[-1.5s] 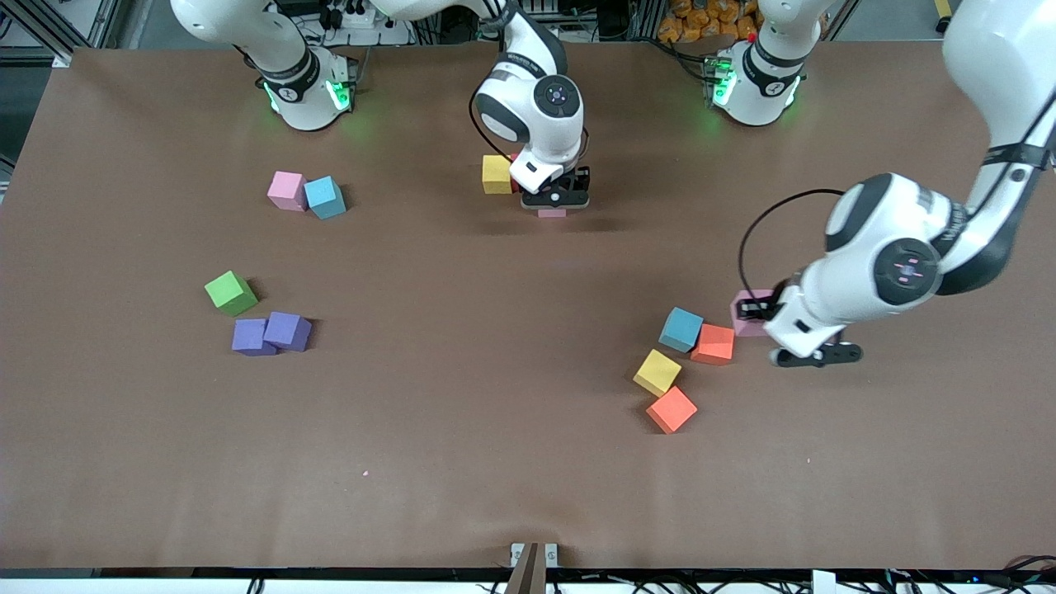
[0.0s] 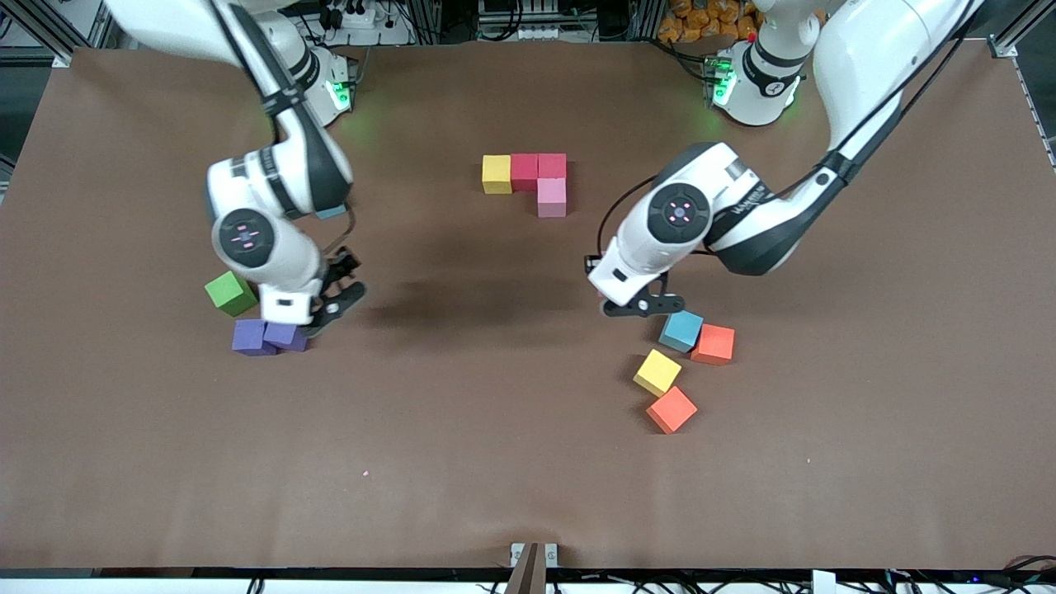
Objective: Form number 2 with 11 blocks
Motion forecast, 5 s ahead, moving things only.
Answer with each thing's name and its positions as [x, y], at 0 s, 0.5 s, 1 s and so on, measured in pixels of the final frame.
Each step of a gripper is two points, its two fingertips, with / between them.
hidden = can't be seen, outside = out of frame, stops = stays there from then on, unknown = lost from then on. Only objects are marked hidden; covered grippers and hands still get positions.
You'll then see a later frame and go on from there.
purple block: [289, 332] [289, 332] [289, 332] [289, 332] [289, 332] [289, 332] [289, 332] [289, 332] [289, 332] [294, 333] [315, 333]
robot's left gripper: [602, 275]/[629, 273] [587, 261]/[613, 260] [569, 253]/[594, 254] [552, 250]/[577, 250] [546, 245]/[570, 245] [549, 239]/[573, 239] [544, 232]/[567, 231] stops
robot's right gripper: [313, 301]/[345, 276] [251, 348]/[272, 312] [263, 362]/[271, 320] [276, 355]/[282, 312] [276, 352]/[283, 310] [284, 354]/[291, 312] [283, 356]/[291, 315] [281, 354]/[289, 313] [285, 349]/[290, 315] [286, 346]/[291, 319] [315, 351]/[319, 324]

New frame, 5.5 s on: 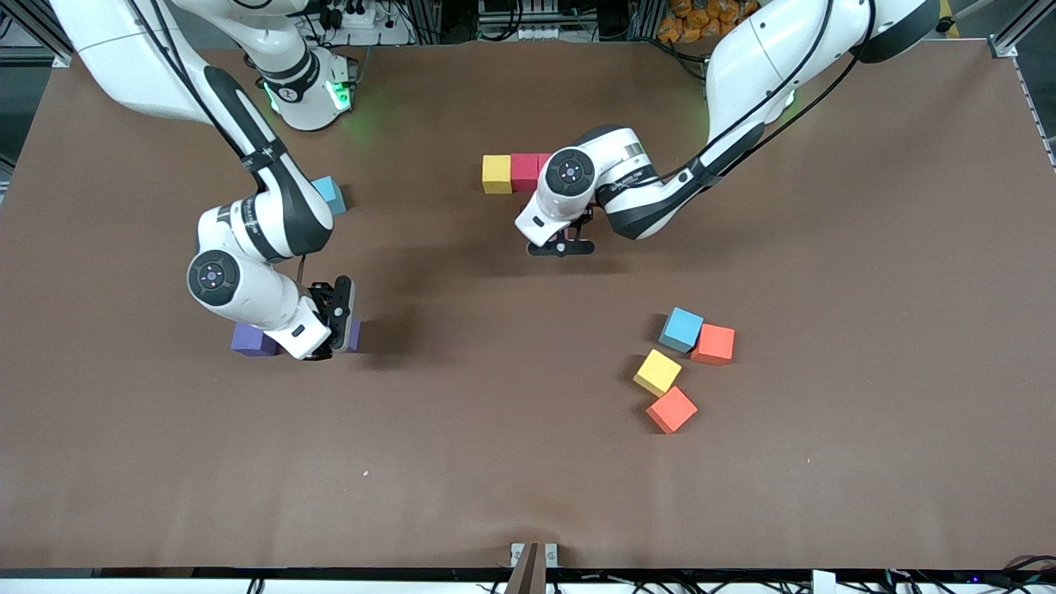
purple block: [342, 333] [340, 333] [334, 327] [361, 316] [390, 304] [421, 291] [469, 260] [495, 241] [507, 233] [516, 228] [523, 224]
robot's left gripper: [539, 224]/[566, 223] [534, 223]/[575, 221] [531, 227]/[572, 224] [556, 257]/[598, 248] [594, 294]/[636, 281] [632, 334]/[674, 316] [647, 354]/[688, 334] [637, 367]/[677, 344] [644, 373]/[682, 348] stops
robot's right gripper: [337, 345]/[341, 319] [335, 345]/[339, 319] [328, 341]/[332, 314] [329, 339]/[333, 312] [383, 319]/[387, 292] [413, 304]/[414, 277] [470, 270]/[471, 246] [495, 247]/[497, 223] [503, 246]/[505, 223] [511, 238]/[513, 215] [517, 235]/[520, 212]

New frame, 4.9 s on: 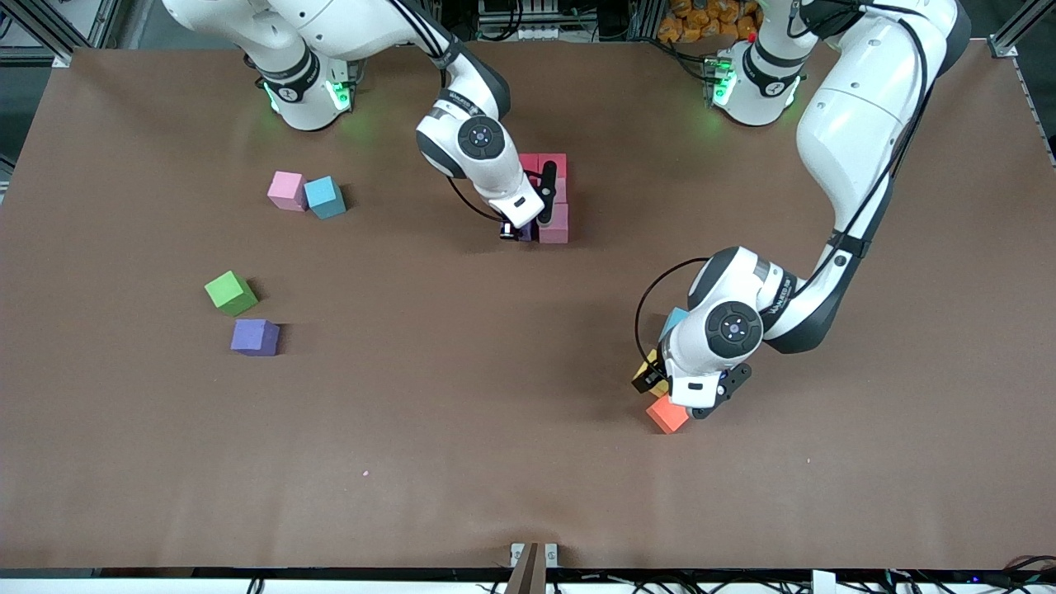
yellow block: [657, 373] [657, 373] [657, 373] [657, 375] [660, 380] [661, 380] [659, 369] [658, 349] [657, 344] [628, 329] [573, 294]
robot's left gripper: [644, 380]/[677, 350] [644, 385]/[675, 355] [642, 387]/[671, 359] [646, 383]/[664, 365] [650, 389]/[668, 372] [651, 392]/[667, 372] [653, 385]/[664, 361] [653, 364]/[660, 337] [654, 358]/[657, 331] [634, 348]/[634, 320] [569, 305]/[565, 278]
robot's right gripper: [517, 235]/[519, 212] [520, 236]/[523, 213] [522, 236]/[524, 213] [526, 233]/[527, 210] [526, 234]/[526, 211] [524, 236]/[525, 214] [525, 236]/[526, 214] [526, 237]/[527, 208] [524, 244]/[527, 206] [465, 265]/[477, 224] [387, 294]/[409, 252]

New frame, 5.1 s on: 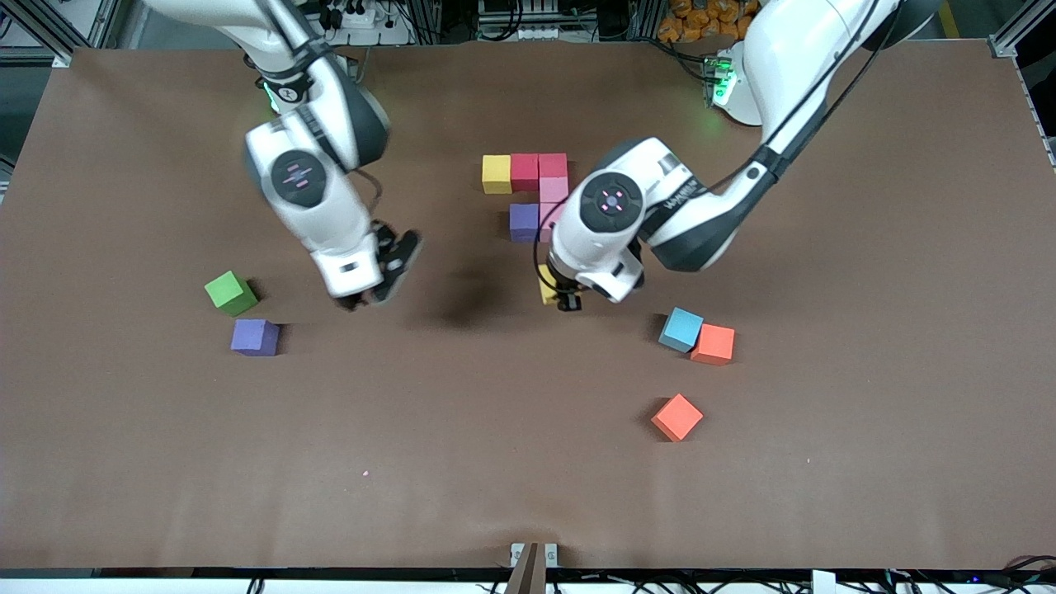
yellow block: [559, 285] [505, 239] [478, 225] [478, 221] [482, 218] [487, 215] [491, 220] stops
purple block: [254, 337] [254, 337] [254, 337] [254, 337] [254, 337] [254, 337] [257, 337] [259, 337] [259, 338] [264, 340] [275, 343]
robot's left gripper: [559, 297]/[555, 270] [503, 249]/[502, 223] [474, 235]/[474, 210] [471, 232]/[472, 209] [479, 226]/[481, 204] [485, 226]/[487, 204] [489, 231]/[491, 210] stops
robot's right gripper: [364, 301]/[388, 260] [269, 344]/[297, 303] [246, 373]/[258, 330] [245, 364]/[250, 320] [234, 360]/[240, 317] [245, 360]/[250, 317] [252, 363]/[257, 321] [257, 362]/[262, 321] [256, 362]/[262, 322] stops

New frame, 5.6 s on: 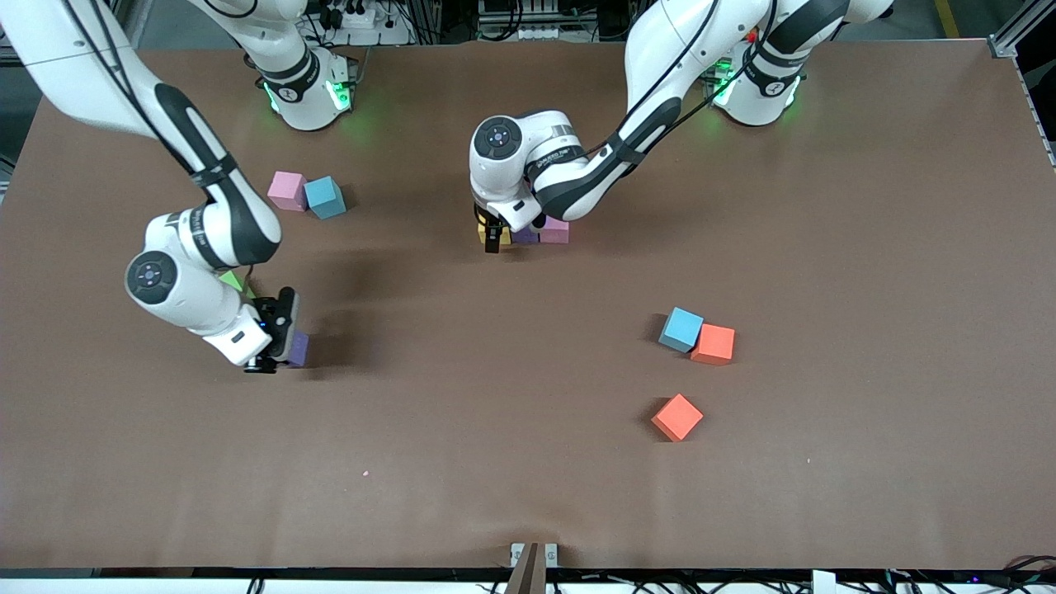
purple block: [287, 346] [311, 339] [352, 320] [418, 287] [473, 259] [484, 258] [493, 251] stops
robot's left gripper: [492, 246]/[495, 208] [491, 248]/[492, 209] [530, 281]/[527, 236] [595, 335]/[597, 288] [669, 379]/[671, 330] [705, 388]/[714, 341] [735, 379]/[746, 334] [725, 367]/[734, 322] [713, 358]/[722, 315] stops
robot's right gripper: [282, 362]/[287, 336] [296, 353]/[305, 327] [338, 334]/[353, 309] [417, 296]/[437, 277] [461, 261]/[486, 253] [472, 259]/[498, 259] [484, 250]/[510, 250] stops

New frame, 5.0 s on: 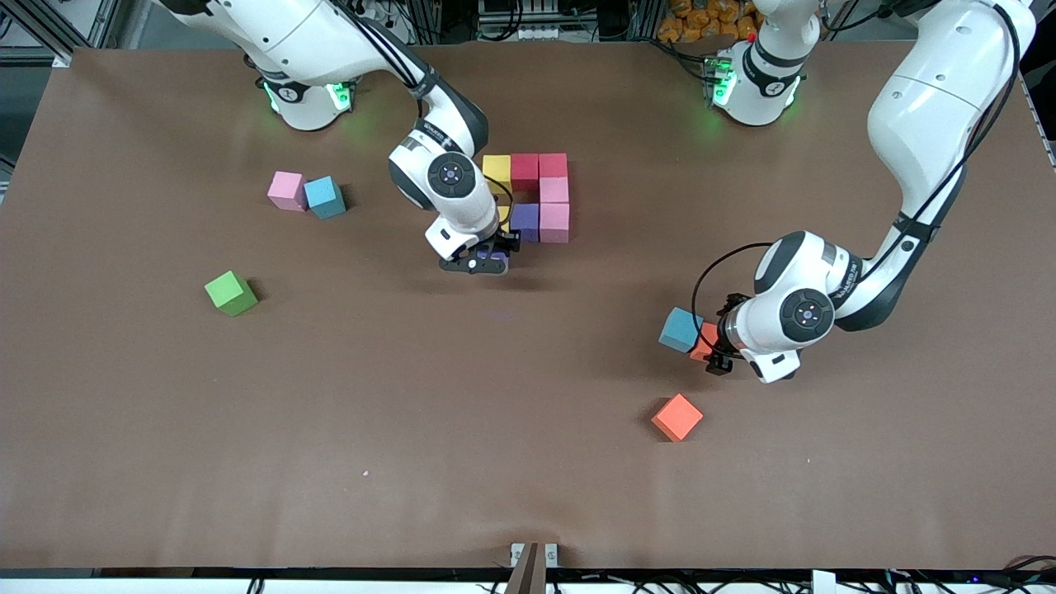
orange block: [713, 343] [714, 349] [706, 359] [670, 362] [628, 349] hidden hidden [544, 323] [522, 318] [509, 305] [503, 299]
robot's left gripper: [710, 359]/[721, 317] [710, 356]/[717, 329] [707, 374]/[714, 349] [668, 375]/[681, 351] [621, 353]/[642, 335] [573, 331]/[600, 322] [545, 318]/[573, 316] [521, 321]/[548, 320] [504, 312]/[531, 312] [486, 300]/[512, 301] [484, 296]/[510, 296]
robot's right gripper: [478, 252]/[506, 253] [472, 253]/[512, 255] [467, 259]/[510, 261] [385, 271]/[432, 264] [264, 305]/[308, 285] [207, 319]/[247, 292] [185, 324]/[223, 298] [192, 317]/[229, 292] [200, 309]/[237, 284] stops

